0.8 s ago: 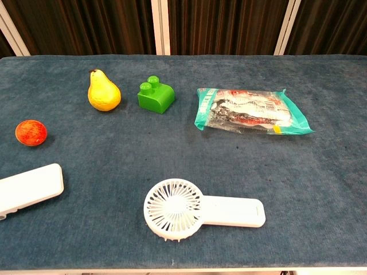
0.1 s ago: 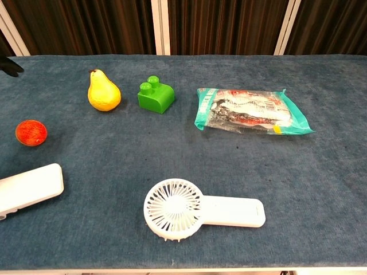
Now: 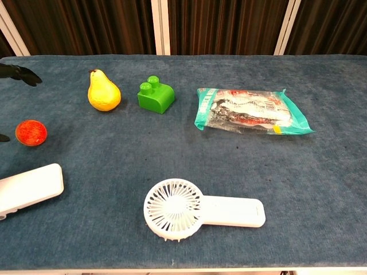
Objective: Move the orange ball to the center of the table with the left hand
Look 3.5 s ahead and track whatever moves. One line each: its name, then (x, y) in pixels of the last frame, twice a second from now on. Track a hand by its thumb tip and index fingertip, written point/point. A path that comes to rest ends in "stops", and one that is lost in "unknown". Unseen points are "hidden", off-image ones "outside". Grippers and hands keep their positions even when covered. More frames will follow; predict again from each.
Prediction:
orange and yellow ball: (31, 133) (33, 132) (63, 123) (121, 128) (167, 141) (188, 148) (179, 145) (174, 143)
left robot hand: (9, 139)/(40, 82) (29, 142)/(46, 112) (67, 137)/(78, 116) (123, 143)/(136, 123) (168, 158)/(181, 136) (188, 166)/(206, 140) (187, 163)/(218, 125) (109, 111)/(135, 60)

